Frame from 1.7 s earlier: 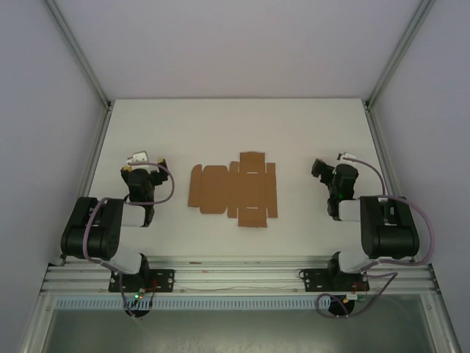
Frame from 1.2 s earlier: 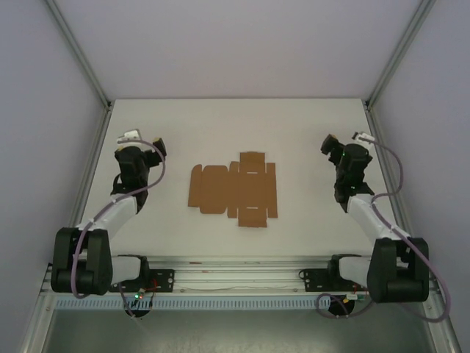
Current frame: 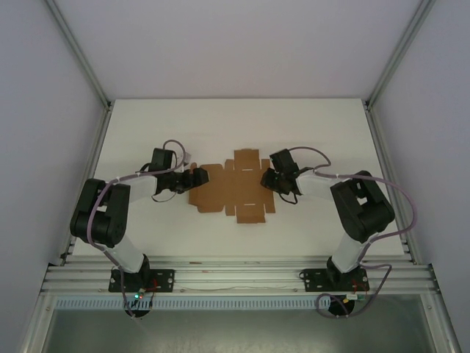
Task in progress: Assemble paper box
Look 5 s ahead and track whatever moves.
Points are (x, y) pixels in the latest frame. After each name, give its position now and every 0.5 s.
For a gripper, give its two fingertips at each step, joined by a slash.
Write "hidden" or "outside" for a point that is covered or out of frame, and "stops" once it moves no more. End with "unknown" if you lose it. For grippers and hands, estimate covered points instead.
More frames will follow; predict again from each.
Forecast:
brown cardboard box: (234, 186) (235, 177) (236, 168) (238, 160) (238, 158) (239, 157) (241, 169) (244, 181) (244, 184) (242, 183) (240, 181)
robot's left gripper: (198, 183)/(210, 179) (203, 181)/(205, 180) (209, 164)/(209, 164) (208, 162)/(208, 162) (206, 165)/(206, 166) (199, 158)/(203, 162) (174, 162)/(196, 163) (186, 145)/(206, 145) (220, 146)/(230, 145) (232, 152)/(238, 150) (239, 150)/(243, 148)
robot's right gripper: (260, 180)/(266, 181) (261, 178)/(266, 179) (271, 172)/(283, 172) (271, 173)/(281, 168) (275, 169)/(281, 161) (280, 168)/(280, 168) (273, 167)/(273, 167) (259, 156)/(259, 156) (254, 153)/(254, 153) stops

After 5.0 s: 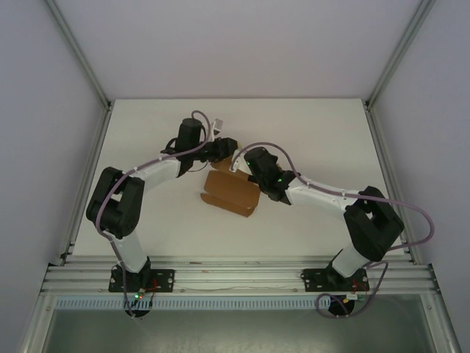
brown cardboard box: (240, 181) (242, 185) (242, 185) (245, 185) (246, 185) (246, 185) (252, 184) stops
robot's left gripper: (239, 150)/(243, 148) (193, 158)/(213, 155) (191, 173)/(211, 171) (207, 171)/(227, 173) (201, 168)/(223, 172) (180, 148)/(203, 148) (207, 148)/(222, 151) (215, 153)/(227, 157) (210, 161)/(225, 164) (218, 166)/(230, 171) (229, 168)/(240, 176)

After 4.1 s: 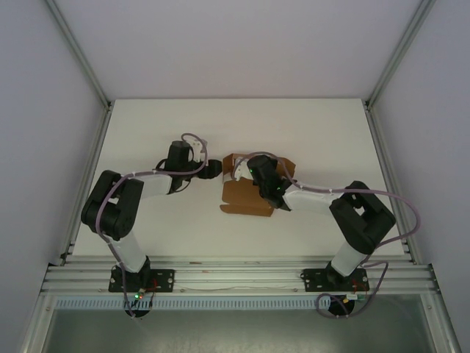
brown cardboard box: (253, 182) (253, 183) (253, 185) (253, 188) (250, 190) (250, 197) (251, 197) (250, 197) (250, 194) (244, 189) (242, 187)
robot's left gripper: (208, 162)/(223, 165) (220, 165)/(232, 171) (230, 169)/(239, 176) (235, 166)/(239, 169) (237, 165)/(238, 166) (242, 172)/(242, 172) (242, 172)/(242, 172) (240, 169)/(245, 172) (241, 165)/(242, 165) (229, 160)/(230, 160) (230, 163)/(231, 164)
robot's right gripper: (257, 157)/(257, 157) (256, 157)/(256, 157) (256, 158)/(256, 158) (257, 160)/(257, 160) (256, 165)/(257, 161) (257, 159)/(275, 137) (245, 160)/(260, 142) (242, 166)/(254, 151) (244, 163)/(259, 148) (263, 175)/(282, 161) (271, 171)/(272, 171)

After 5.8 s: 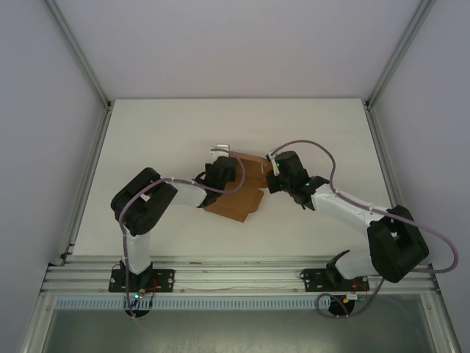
robot's right gripper: (267, 171)/(268, 171) (268, 171)/(268, 171) (267, 171)/(268, 170) (268, 171)/(268, 170) (266, 167)/(287, 155) (268, 159)/(290, 148) (257, 153)/(280, 146) (267, 159)/(292, 156) (278, 178)/(302, 177) (265, 174)/(288, 172) (256, 175)/(278, 171)

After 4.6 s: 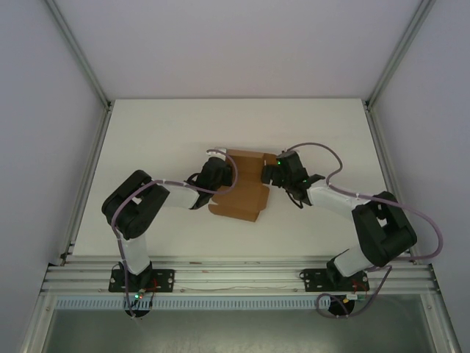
robot's right gripper: (262, 173)/(284, 171) (256, 175)/(279, 170) (277, 172)/(298, 168) (276, 177)/(284, 174) (259, 180)/(264, 176) (256, 170)/(262, 167) (265, 160)/(266, 160) (265, 160)/(267, 160) (266, 162)/(267, 162) (271, 161)/(271, 161) (261, 164)/(271, 162)

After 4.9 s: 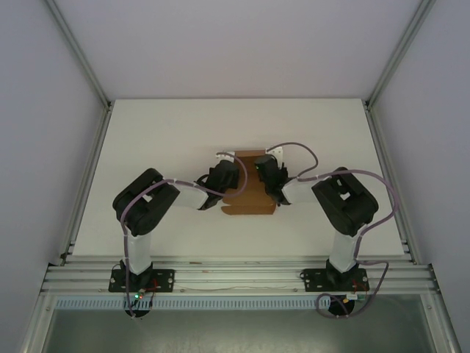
brown cardboard box: (250, 183) (249, 186) (234, 195) (230, 197) (234, 195) (235, 195) (235, 194) (234, 193) (236, 182) (238, 176) (241, 177)
robot's left gripper: (233, 167)/(233, 168) (234, 167)/(235, 167) (235, 170)/(236, 171) (233, 181)/(233, 182) (239, 178)/(238, 183) (242, 156)/(242, 182) (193, 120)/(219, 133) (159, 165)/(186, 162) (155, 163)/(182, 158) (158, 162)/(184, 158) (183, 153)/(206, 156)
robot's right gripper: (263, 163)/(270, 161) (252, 161)/(276, 154) (289, 163)/(316, 166) (293, 181)/(321, 183) (294, 182)/(322, 185) (295, 183)/(323, 184) (269, 183)/(292, 171) (238, 186)/(239, 169) (242, 182)/(242, 180) (259, 194)/(261, 193) (253, 190)/(270, 186)

